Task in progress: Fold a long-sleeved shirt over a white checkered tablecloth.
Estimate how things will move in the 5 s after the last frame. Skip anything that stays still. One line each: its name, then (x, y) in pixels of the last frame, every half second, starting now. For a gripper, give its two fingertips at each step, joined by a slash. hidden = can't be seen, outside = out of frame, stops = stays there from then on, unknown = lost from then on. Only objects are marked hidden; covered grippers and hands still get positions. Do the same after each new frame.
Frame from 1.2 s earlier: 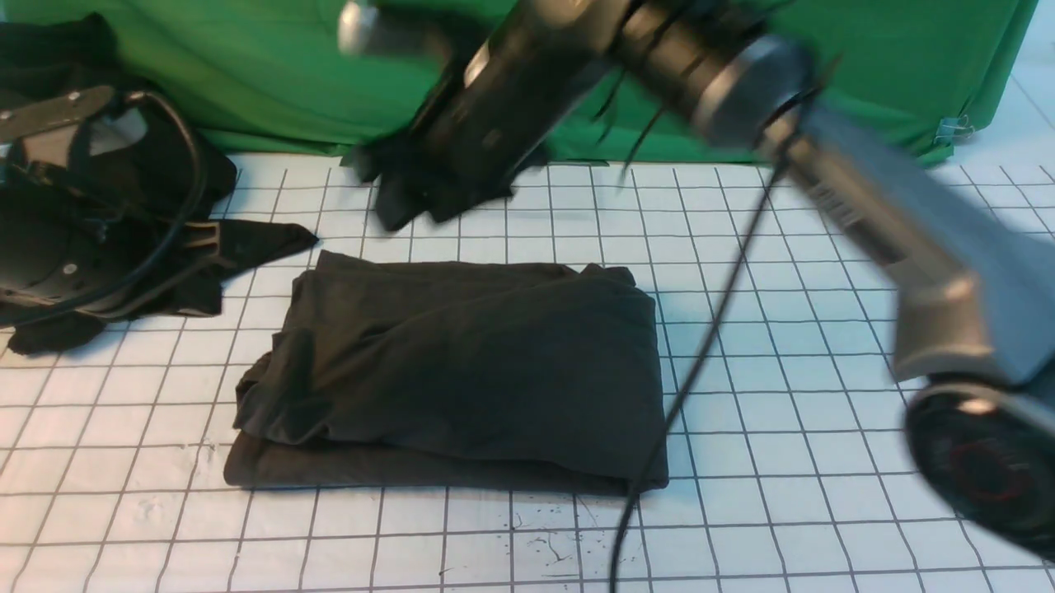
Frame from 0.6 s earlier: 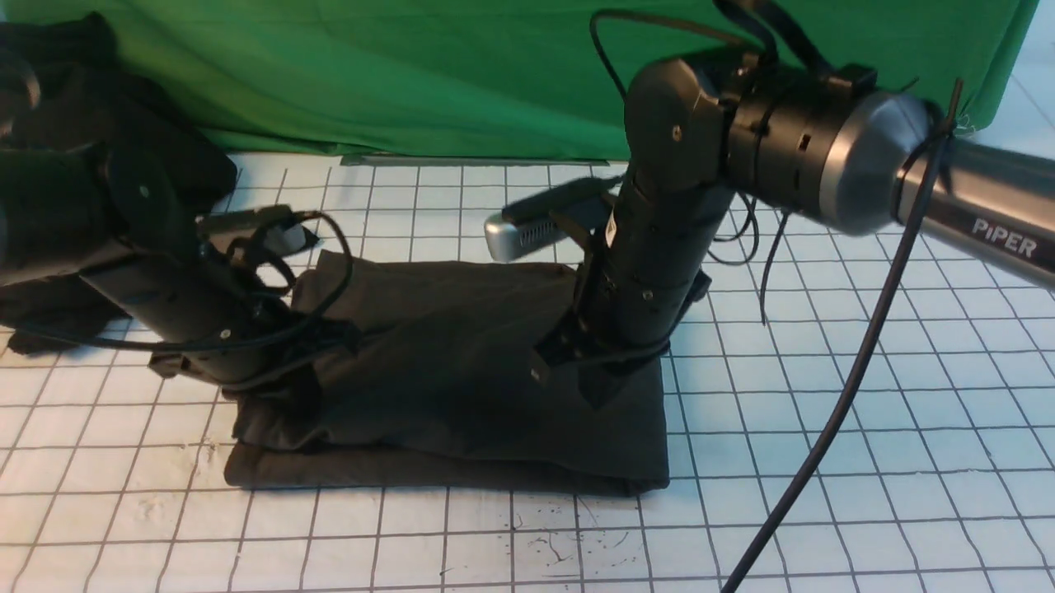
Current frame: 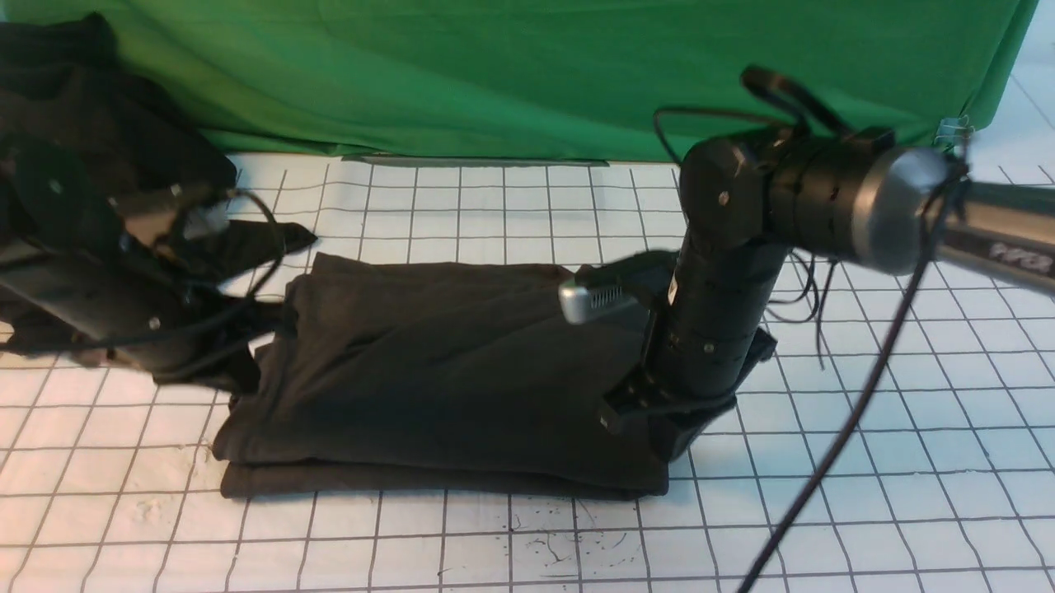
robot's left gripper: (252, 380)/(252, 380) (257, 313)/(275, 311) (270, 349)/(291, 346) (237, 313)/(241, 312) (206, 319)/(238, 316) (298, 349)/(302, 348) (269, 454)/(269, 454) (307, 359)/(307, 359) (303, 360)/(303, 360) (204, 299)/(204, 299) (129, 421)/(130, 421)
robot's right gripper: (658, 454)/(659, 453) (615, 414)/(616, 414) (613, 411)/(613, 410) (613, 424)/(614, 424) (609, 422)/(610, 422) (589, 406)/(589, 405) (655, 428)/(656, 428) (592, 218)/(606, 217) (606, 207)/(611, 206) outside outside

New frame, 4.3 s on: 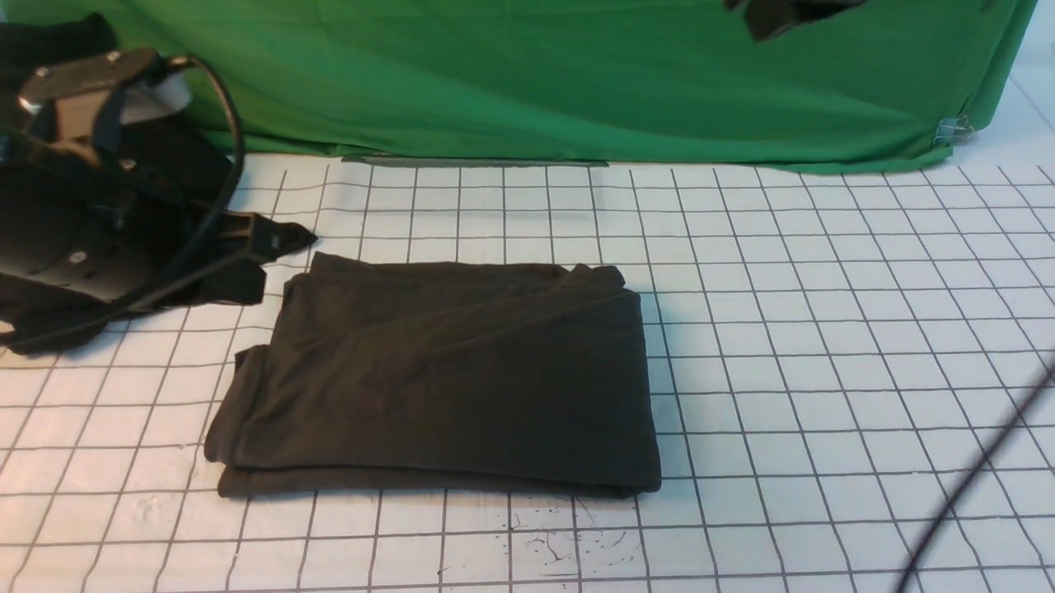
robot's left gripper: (258, 284)/(258, 284) (149, 377)/(150, 377) (127, 468)/(128, 468) (2, 443)/(3, 443) outside (14, 499)/(16, 499) (2, 544)/(4, 544) stops
robot's right gripper: (753, 28)/(754, 28) outside outside outside outside outside outside outside outside outside outside

